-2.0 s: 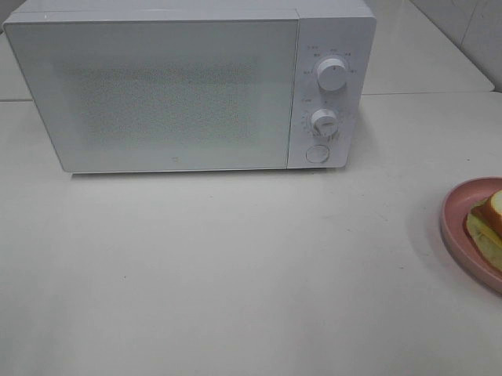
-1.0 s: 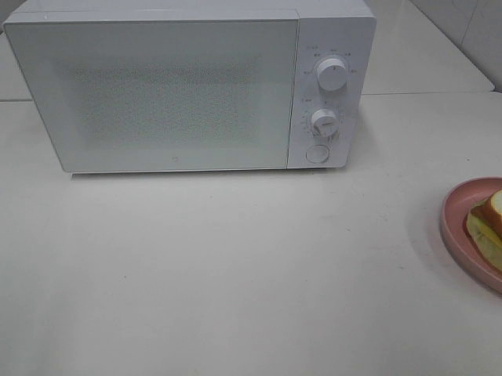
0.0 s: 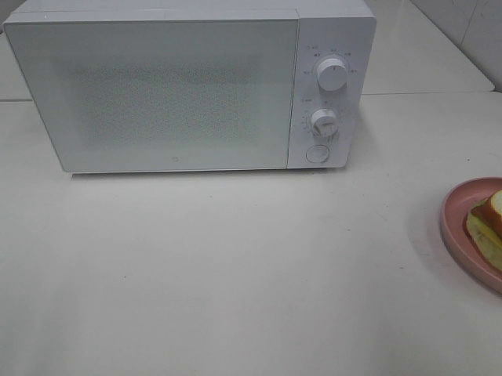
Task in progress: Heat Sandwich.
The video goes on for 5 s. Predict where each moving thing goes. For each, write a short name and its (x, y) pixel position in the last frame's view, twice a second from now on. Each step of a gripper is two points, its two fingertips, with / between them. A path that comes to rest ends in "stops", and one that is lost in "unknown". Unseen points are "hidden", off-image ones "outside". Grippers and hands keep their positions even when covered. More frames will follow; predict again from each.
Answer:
black robot gripper: outside outside outside outside (478, 103)/(484, 94) (443, 122)/(450, 114) (386, 146)/(394, 140) (350, 158)/(358, 153) (350, 151)/(357, 146) (356, 144)/(362, 137) (369, 161)/(370, 153)

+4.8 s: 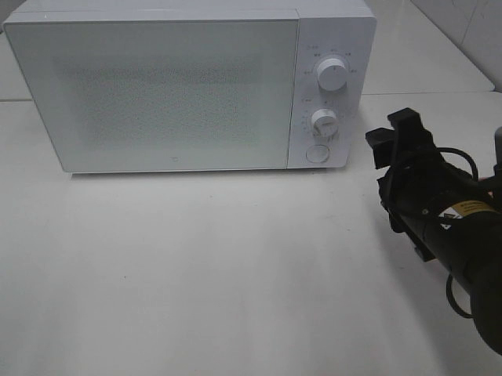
white microwave door: (163, 96) (163, 96) (163, 96) (163, 96) (163, 96) (163, 96) (163, 96) (163, 96) (162, 101) (138, 136) (94, 173)
black robot gripper: (370, 143)/(372, 134) (367, 189)/(367, 181) (357, 194)/(357, 187) (338, 187)/(338, 180) (321, 173)/(321, 166) (317, 161)/(317, 155) (318, 154)/(318, 148) stops

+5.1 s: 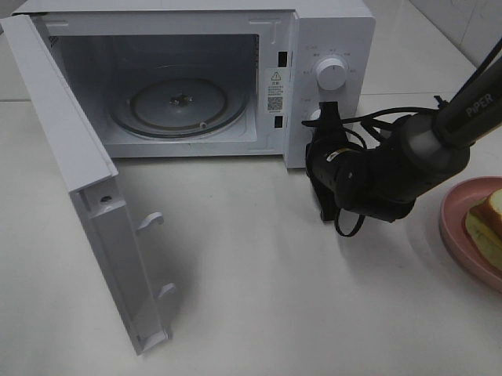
black robot gripper: (315, 155)/(315, 149) (315, 153)/(315, 146) (317, 150)/(317, 143) (314, 173)/(321, 163) (331, 200)/(350, 187) (362, 227)/(393, 210) (393, 241)/(426, 217) (424, 255)/(458, 224) (435, 269)/(468, 232) (430, 281)/(469, 240) (429, 285)/(469, 243)

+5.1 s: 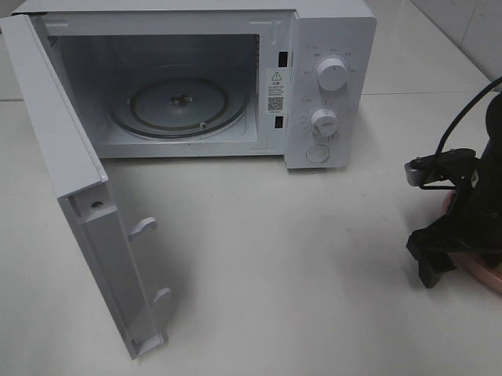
pink plate with sandwich: (499, 233) (500, 236) (500, 238) (500, 240) (500, 239) (498, 235) (490, 229) (476, 222) (439, 211) (395, 198) (346, 189)
black robot gripper: (429, 285)/(469, 243) (443, 279)/(470, 249) (457, 272)/(472, 255) (465, 274)/(474, 263) (473, 270)/(481, 261) (471, 264)/(478, 255) (455, 263)/(461, 254) (437, 261)/(443, 253) (417, 254)/(422, 246) (396, 242)/(400, 233) (369, 230)/(372, 221)

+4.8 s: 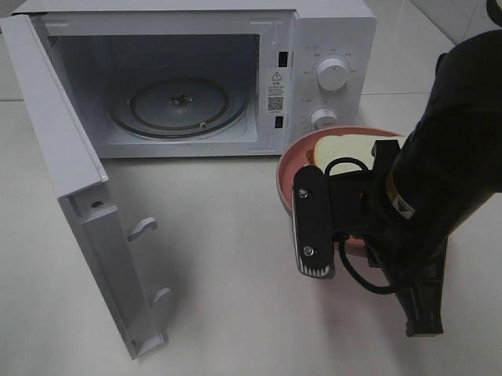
pink plate with sandwich: (362, 192) (322, 184) (291, 190) (281, 190) (276, 187) (260, 185) (233, 172) (207, 156) (189, 149) (173, 132) (172, 122)
black robot gripper: (378, 235)/(381, 226) (355, 223)/(358, 213) (335, 226)/(338, 217) (331, 223)/(335, 214) (328, 218)/(331, 208) (311, 215)/(314, 206) (278, 202)/(281, 192) (246, 184)/(249, 175) (222, 174)/(226, 166) (201, 156)/(204, 148) (194, 146)/(197, 139)

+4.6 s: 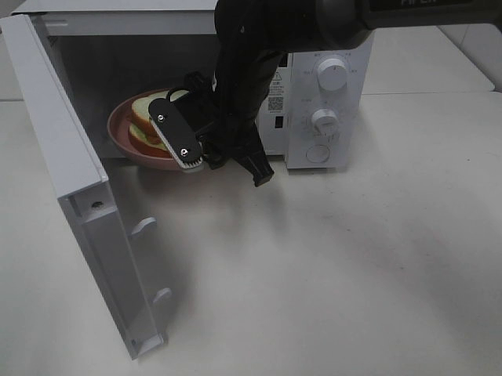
pink plate with sandwich: (170, 128) (173, 121) (175, 114) (177, 107) stops
black robot gripper: (197, 152)/(200, 144) (194, 145)/(197, 137) (191, 138)/(193, 131) (187, 131)/(190, 124) (195, 136)/(193, 117) (204, 143)/(201, 111) (222, 157)/(217, 114) (247, 175)/(241, 121) (281, 198)/(275, 134) (324, 228)/(339, 164) (360, 233)/(400, 188)

